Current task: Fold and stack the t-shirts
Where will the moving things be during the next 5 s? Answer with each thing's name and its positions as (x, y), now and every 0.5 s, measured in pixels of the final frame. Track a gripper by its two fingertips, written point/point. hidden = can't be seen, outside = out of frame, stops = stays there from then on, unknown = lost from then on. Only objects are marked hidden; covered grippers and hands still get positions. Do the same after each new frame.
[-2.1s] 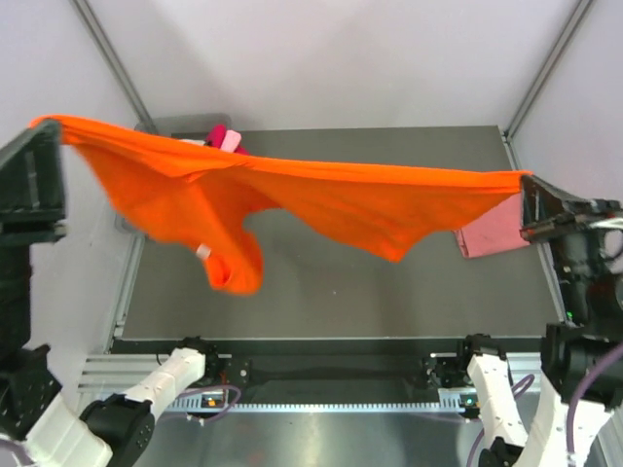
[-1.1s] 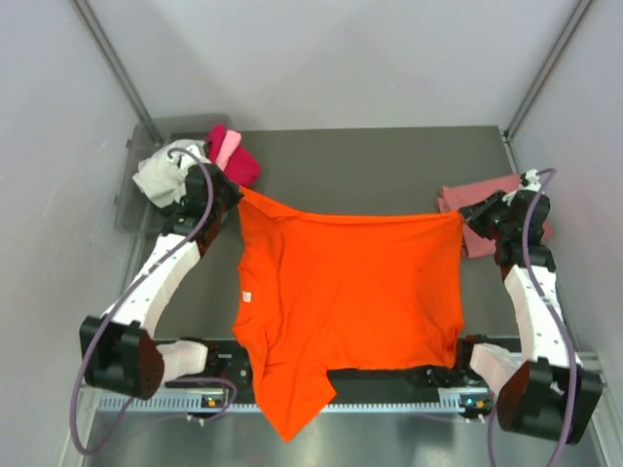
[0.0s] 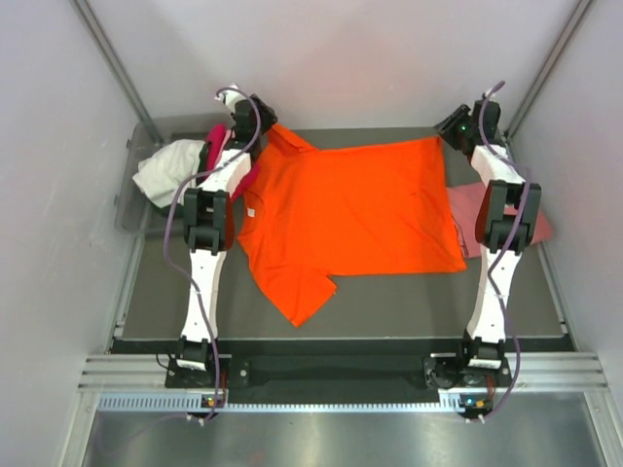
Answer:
robot's left gripper: (261, 118)/(271, 110) (255, 114)/(278, 99) (217, 144)/(246, 125) (226, 193)/(253, 179) (236, 217)/(260, 202) (242, 242)/(267, 230) (255, 261)/(282, 252) (259, 284)/(284, 272) (258, 294)/(283, 282) (270, 310)/(291, 303) (287, 321)/(302, 316)
robot's right gripper: (433, 128)/(440, 135) (436, 143)/(453, 154) (447, 174)/(476, 192) (458, 203)/(483, 224) (452, 222)/(477, 239) (451, 231)/(473, 246) (457, 246)/(470, 255) (458, 258)/(468, 266) (460, 262)/(460, 262) stops

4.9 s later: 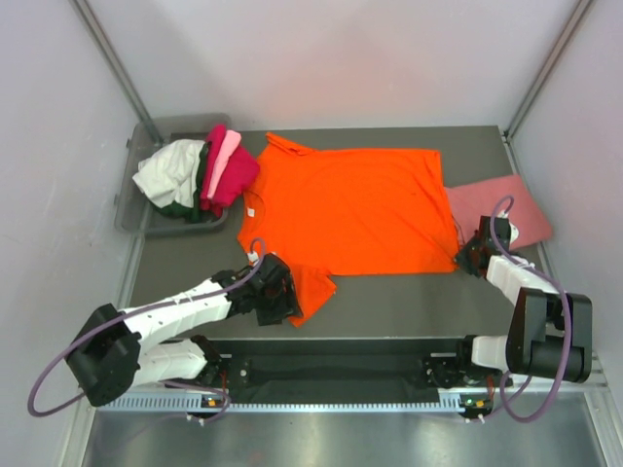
orange t-shirt: (340, 218) (340, 218) (340, 216) (344, 208) (343, 200) (342, 197) (342, 194) stops
robot's left gripper: (282, 321)/(302, 315) (298, 318)/(303, 316) (288, 308)/(288, 308) (277, 278)/(277, 278) (267, 216)/(267, 216) (269, 199)/(269, 199) (268, 190)/(268, 190) (263, 184)/(263, 184) (256, 187)/(256, 187) (249, 191)/(267, 184) (242, 193)/(272, 180)
robot's right gripper: (459, 262)/(459, 262) (458, 261)/(458, 261) (458, 261)/(458, 261) (460, 249)/(460, 249) (455, 231)/(455, 231) (453, 221)/(453, 221) (455, 212)/(455, 212) (452, 207)/(452, 207) (445, 197)/(445, 197) (434, 180)/(453, 196) (458, 209)/(476, 228)

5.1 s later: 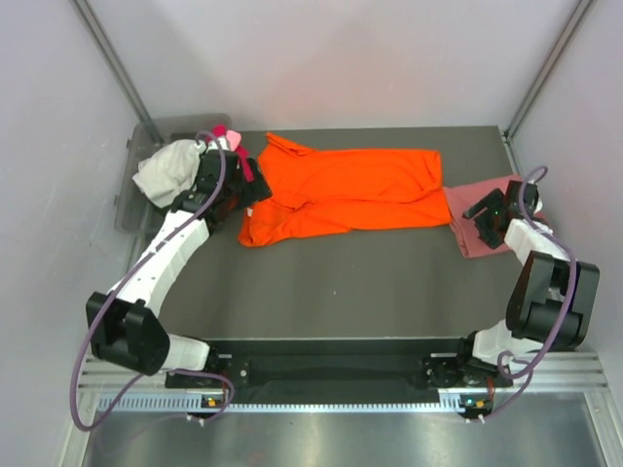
robot's left gripper: (238, 202)/(268, 189) (236, 223)/(266, 209) (232, 240)/(262, 227) (233, 245)/(261, 232) (240, 251)/(266, 238) (242, 252)/(265, 237) (240, 250)/(263, 235) (238, 252)/(262, 236) (236, 257)/(259, 241) (242, 258)/(256, 245) (248, 240)/(249, 238)
robot's right gripper: (464, 216)/(478, 235) (462, 217)/(473, 234) (477, 212)/(490, 230) (437, 216)/(454, 228) (428, 229)/(446, 242) (430, 224)/(443, 237) (443, 214)/(451, 225) (448, 222)/(449, 222) (452, 234)/(452, 234) stops

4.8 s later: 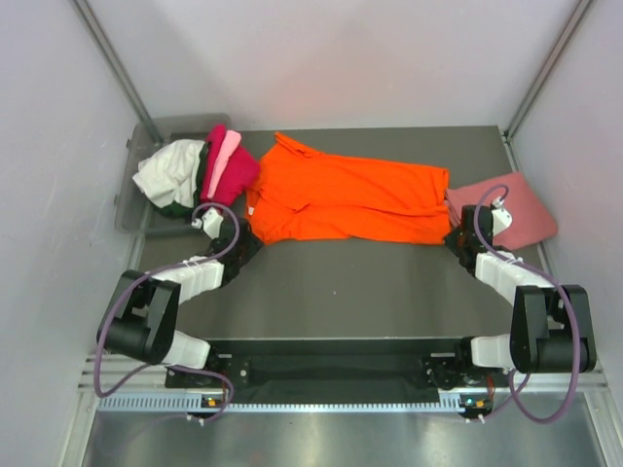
orange t-shirt: (340, 197) (341, 200) (339, 201) (339, 234) (339, 239) stops
robot's left gripper: (247, 251)/(258, 239) (236, 238)/(236, 238) (226, 232)/(226, 232) (226, 281)/(226, 281) (219, 297)/(238, 274) (232, 289)/(245, 276) (233, 295)/(247, 283) (237, 293)/(245, 286) stops
robot's right gripper: (451, 238)/(451, 238) (451, 240)/(451, 240) (458, 227)/(458, 227) (460, 269)/(460, 270) (443, 242)/(458, 251) (341, 240)/(353, 237) (298, 243)/(309, 236) (285, 261)/(294, 251) (280, 266)/(287, 256) (284, 259)/(284, 259) (306, 242)/(313, 237)

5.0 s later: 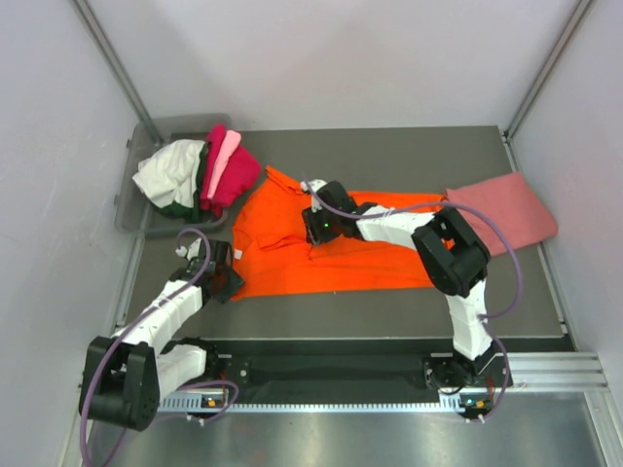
robot's left gripper: (234, 293)/(241, 286) (233, 292)/(241, 285) (233, 292)/(241, 285) (233, 292)/(240, 285) (233, 292)/(240, 285) (233, 292)/(240, 285) (233, 292)/(240, 285) (222, 289)/(242, 271) (226, 289)/(248, 269) (220, 291)/(240, 270) (216, 293)/(235, 273)
robot's right gripper: (307, 241)/(316, 236) (296, 243)/(307, 237) (267, 254)/(267, 254) (256, 253)/(256, 253) (257, 253)/(257, 253) (253, 253)/(278, 234) (284, 247)/(310, 228) (379, 231)/(414, 231) (431, 243)/(461, 261) (443, 257)/(465, 277) (444, 262)/(458, 279)

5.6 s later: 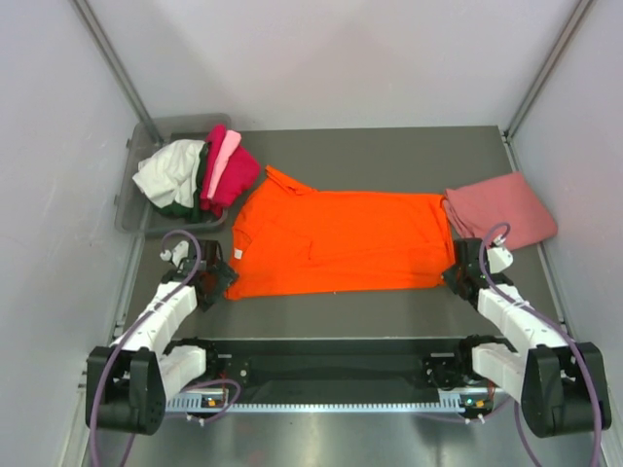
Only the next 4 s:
orange t-shirt: (338, 240) (339, 242) (339, 245) (333, 250) stops
robot's left gripper: (214, 300)/(232, 280) (212, 299)/(230, 279) (231, 284)/(231, 284) (220, 296)/(222, 294) (202, 271)/(226, 246) (222, 225)/(249, 207) (245, 202)/(272, 187) (249, 196)/(275, 183) (254, 189)/(278, 176)
robot's right gripper: (451, 278)/(451, 278) (455, 273)/(468, 293) (454, 263)/(475, 287) (456, 250)/(477, 273) (441, 219)/(469, 236) (427, 195)/(454, 204) (424, 188)/(444, 194) (426, 199)/(442, 204) (427, 203)/(439, 207)

